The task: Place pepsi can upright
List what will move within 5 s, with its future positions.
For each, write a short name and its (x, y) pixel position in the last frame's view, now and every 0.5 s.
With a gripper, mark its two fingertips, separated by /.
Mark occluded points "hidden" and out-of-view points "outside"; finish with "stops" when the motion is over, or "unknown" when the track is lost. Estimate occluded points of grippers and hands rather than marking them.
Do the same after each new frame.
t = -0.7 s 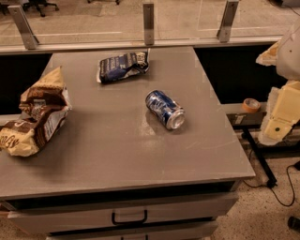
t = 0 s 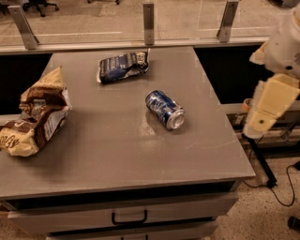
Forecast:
blue pepsi can: (165, 110) (165, 110) (165, 110) (165, 110) (165, 110) (165, 110) (164, 110) (164, 108) (165, 99) (169, 85) (172, 77)
robot gripper with yellow fingers: (250, 135)/(251, 59) (229, 127)/(241, 63) (207, 120)/(231, 68) (183, 114)/(219, 75) (158, 111)/(209, 87) (142, 110)/(198, 89) (142, 114)/(186, 97) (148, 116)/(176, 101) (152, 107)/(174, 92) (154, 92)/(172, 79) (157, 81)/(171, 70)

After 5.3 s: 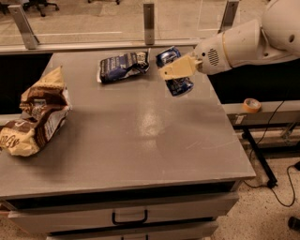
blue pepsi can: (174, 71) (169, 72) (162, 70) (159, 75) (155, 80) (152, 84) (149, 89) (148, 89) (149, 90) (157, 93) (155, 92)
robot gripper with yellow fingers: (160, 75)/(172, 65) (155, 74)/(166, 64) (149, 71)/(159, 61) (146, 77)/(157, 66) (143, 83)/(155, 70) (140, 90)/(153, 74) (138, 95)/(151, 78) (140, 105)/(160, 73) (142, 109)/(165, 72) (152, 112)/(175, 75) (164, 114)/(187, 77)

